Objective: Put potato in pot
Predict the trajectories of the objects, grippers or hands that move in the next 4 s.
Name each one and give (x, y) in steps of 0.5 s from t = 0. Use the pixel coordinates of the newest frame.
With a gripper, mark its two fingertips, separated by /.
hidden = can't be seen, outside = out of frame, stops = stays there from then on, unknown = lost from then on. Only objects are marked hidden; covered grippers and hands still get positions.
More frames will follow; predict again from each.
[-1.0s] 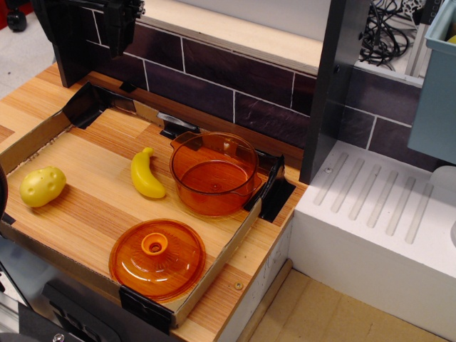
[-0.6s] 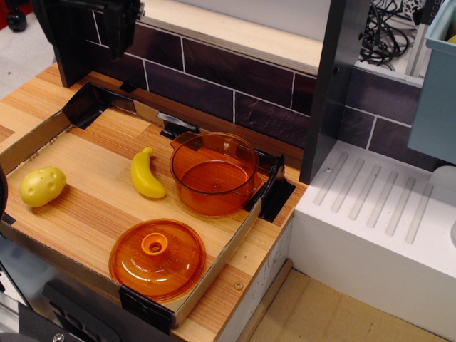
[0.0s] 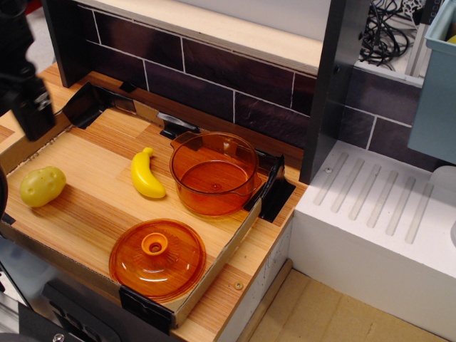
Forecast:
yellow toy potato: (43, 187) (43, 187) (43, 188) (43, 189) (61, 160) (84, 124) (130, 106) (181, 127) (212, 157)
black robot gripper: (0, 115)/(36, 138) (1, 138)/(27, 158) (8, 163)/(39, 184) (15, 188)/(52, 209) (37, 169)/(76, 184) (62, 139)/(103, 146) (108, 122)/(151, 125) (152, 130)/(201, 138) (176, 143)/(232, 157)

